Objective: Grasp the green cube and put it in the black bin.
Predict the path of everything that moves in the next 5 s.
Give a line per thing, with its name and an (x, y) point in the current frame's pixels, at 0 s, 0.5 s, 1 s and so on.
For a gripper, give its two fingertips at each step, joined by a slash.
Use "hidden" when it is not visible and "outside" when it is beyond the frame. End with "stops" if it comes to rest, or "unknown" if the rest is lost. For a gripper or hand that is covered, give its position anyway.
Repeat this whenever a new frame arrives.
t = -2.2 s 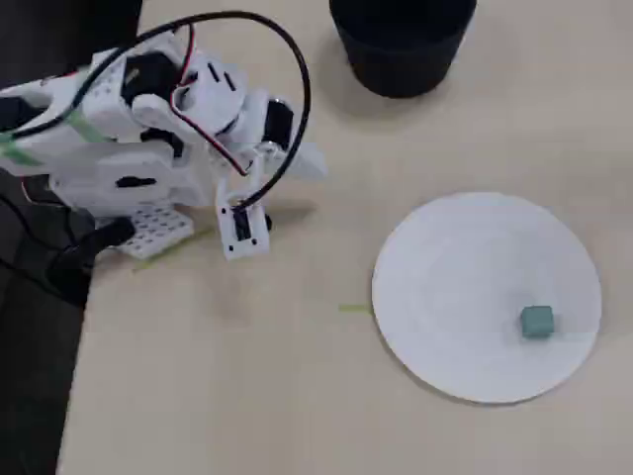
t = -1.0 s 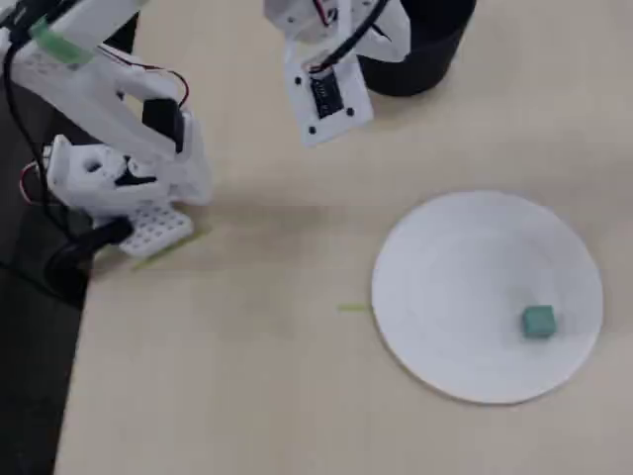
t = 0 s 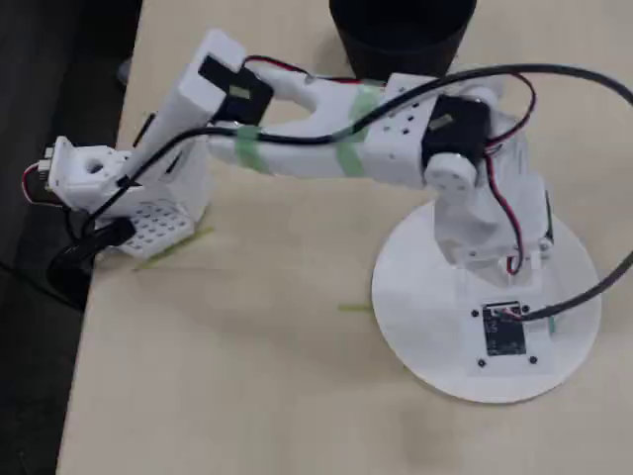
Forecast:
green cube: (537, 322) (537, 322) (537, 322) (536, 322) (535, 322) (534, 304) (535, 212) (535, 119) (507, 47) hidden hidden
white robot gripper: (506, 269)/(539, 263) (512, 286)/(548, 280) (517, 301)/(555, 295) (518, 309)/(553, 303) (519, 317)/(551, 312) (520, 305)/(550, 301) (521, 217)/(555, 212) (521, 128)/(560, 124) (492, 58)/(532, 53) outside outside

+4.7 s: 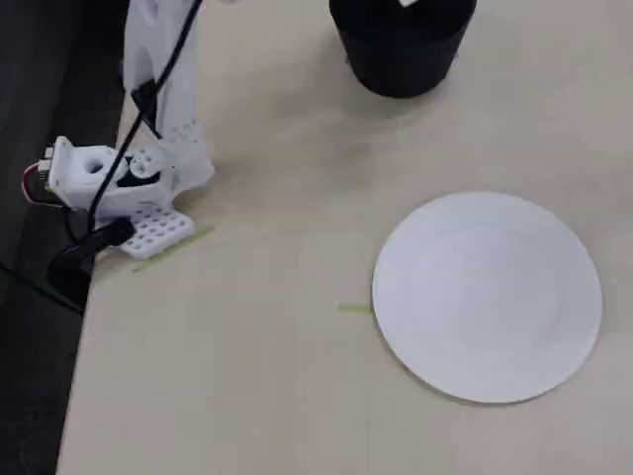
white robot gripper: outside outside outside (392, 82)/(401, 79) (346, 104)/(354, 99) (342, 136)/(348, 131) (339, 154)/(343, 150) (335, 168)/(339, 164) stops

